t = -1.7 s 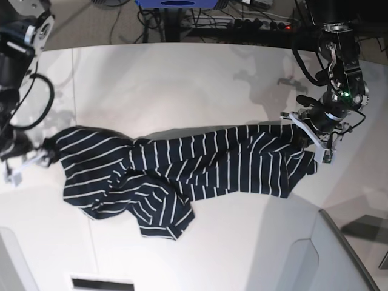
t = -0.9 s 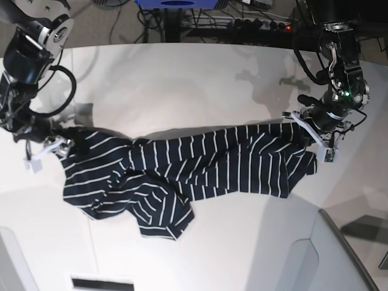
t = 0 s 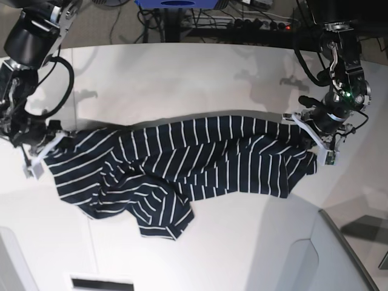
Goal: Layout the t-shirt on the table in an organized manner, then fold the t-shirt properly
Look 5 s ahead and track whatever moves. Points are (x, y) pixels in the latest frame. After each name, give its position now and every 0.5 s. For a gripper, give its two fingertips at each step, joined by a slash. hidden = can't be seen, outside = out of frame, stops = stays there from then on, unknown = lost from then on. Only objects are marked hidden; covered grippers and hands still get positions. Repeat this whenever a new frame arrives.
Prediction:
navy striped t-shirt: (178, 166) (183, 178) (180, 194) (184, 226) (188, 247) (187, 263) (178, 272) (173, 270) (166, 245) (181, 202) (194, 167)
robot's left gripper: (302, 143)/(301, 143) (315, 189)/(314, 189) (318, 235)/(317, 235) (310, 276)/(308, 275) outside outside outside outside outside (335, 158)/(333, 158) (332, 116)/(330, 116)
robot's right gripper: (71, 147)/(70, 147) (71, 195)/(70, 195) (51, 254)/(49, 255) outside outside outside outside outside (9, 279)/(8, 279) (37, 145)/(36, 146) (55, 109)/(54, 109)

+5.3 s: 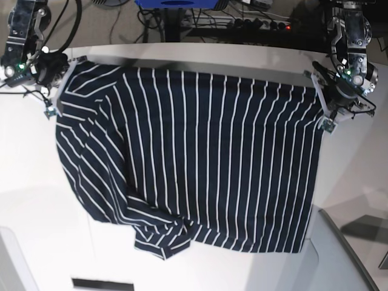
robot's left gripper: (331, 106)/(329, 105) (365, 100)/(345, 91) (346, 126)/(345, 126) (307, 145)/(307, 145) (307, 145)/(306, 145) (313, 149)/(312, 149) (301, 92)/(301, 92) (314, 106)/(314, 106) (311, 143)/(311, 143) (311, 162)/(311, 162) (321, 179)/(320, 179)
robot's right gripper: (67, 82)/(66, 82) (59, 99)/(27, 102) (82, 156)/(81, 156) (74, 152)/(74, 152) (48, 138)/(48, 138) (58, 168)/(58, 168) (67, 165)/(66, 165) (49, 166)/(48, 166) (60, 132)/(59, 132) (60, 114)/(60, 114) (53, 123)/(41, 119)

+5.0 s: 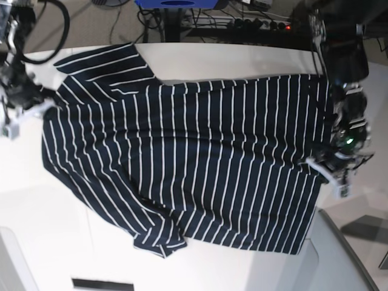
navy striped t-shirt: (194, 153) (194, 153) (194, 153) (194, 153) (194, 152) (194, 152) (194, 151) (194, 151) (194, 151) (194, 145) (194, 136)
robot's left gripper: (321, 179)/(320, 179) (349, 110)/(348, 110) (345, 95)/(344, 95) (344, 95)/(343, 95) (344, 95)/(343, 95) (342, 84)/(329, 87) (346, 62)/(329, 71) (334, 80)/(317, 89) (316, 84)/(315, 84) (325, 90)/(323, 90) (328, 78)/(326, 78)
robot's right gripper: (53, 123)/(41, 119) (63, 95)/(44, 84) (96, 84)/(77, 75) (99, 67)/(82, 60) (96, 63)/(84, 58) (91, 53)/(90, 53) (92, 53)/(91, 53) (92, 54)/(91, 54) (89, 57)/(88, 57) (92, 51)/(91, 52) (88, 32)/(87, 32)

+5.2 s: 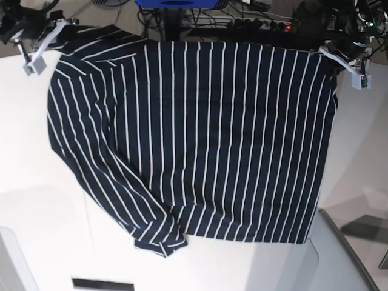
navy striped t-shirt: (193, 132) (192, 129) (191, 125) (194, 124) (197, 143) (198, 150) stops
robot's left gripper: (329, 71)/(327, 71) (333, 75)/(332, 75) (338, 70)/(337, 70) (340, 68)/(339, 68) (349, 94)/(347, 94) (337, 111)/(335, 111) (326, 119)/(324, 120) (317, 126)/(315, 126) (315, 125)/(314, 125) (316, 124)/(315, 124) (313, 136)/(312, 136)
robot's right gripper: (78, 39)/(77, 39) (77, 37)/(76, 37) (48, 43)/(47, 42) (82, 41)/(81, 41) (74, 70)/(73, 70) (70, 97)/(69, 96) (81, 122)/(80, 122) (83, 124)/(82, 124) (96, 135)/(95, 135) (100, 152)/(99, 152) (101, 150)/(100, 149)

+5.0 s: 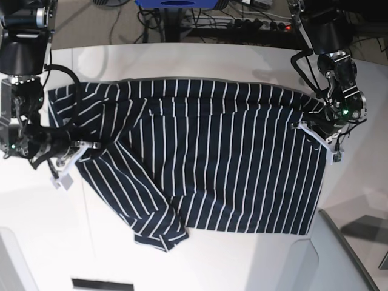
navy striped t-shirt: (198, 152) (199, 152) (200, 153) (200, 151) (199, 147) (193, 159) (187, 170) (185, 166) (186, 153) (193, 146) (191, 149)
robot's left gripper: (313, 136)/(312, 136) (319, 135)/(317, 135) (329, 131)/(327, 131) (345, 92)/(343, 92) (351, 82)/(349, 82) (325, 183)/(323, 183) (303, 153)/(302, 152) (321, 121)/(320, 120) (324, 107)/(322, 106) (331, 89)/(330, 88) (355, 99)/(341, 94)
robot's right gripper: (101, 150)/(100, 149) (101, 150)/(100, 149) (100, 150)/(99, 150) (77, 79)/(76, 79) (74, 71)/(73, 71) (13, 197)/(12, 197) (12, 150)/(11, 150) (33, 119)/(32, 119) (45, 89)/(44, 89) (53, 71)/(53, 71) (30, 91)/(12, 79)

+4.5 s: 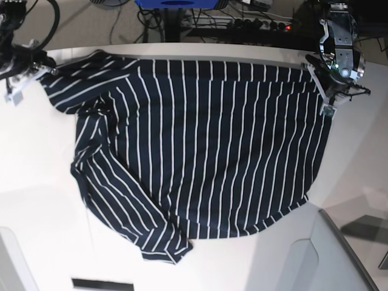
navy striped t-shirt: (193, 145) (191, 149) (189, 152) (190, 151) (194, 146) (196, 142) (195, 142) (194, 141) (195, 140) (201, 137) (223, 123)
robot's left gripper: (332, 90)/(330, 90) (350, 98)/(339, 94) (363, 118)/(338, 113) (277, 84)/(276, 84) (320, 80)/(319, 79) (320, 111)/(319, 111) (318, 103)/(317, 103) (329, 115)/(328, 115) (326, 101)/(325, 101) (336, 97)/(335, 97) (362, 91)/(361, 91)
robot's right gripper: (54, 73)/(53, 73) (35, 85)/(17, 74) (29, 102)/(12, 88) (33, 122)/(15, 108) (100, 167)/(78, 167) (110, 182)/(109, 182) (63, 151)/(63, 151) (47, 160)/(46, 160) (81, 195)/(81, 195) (79, 163)/(79, 163) (127, 138)/(126, 138)

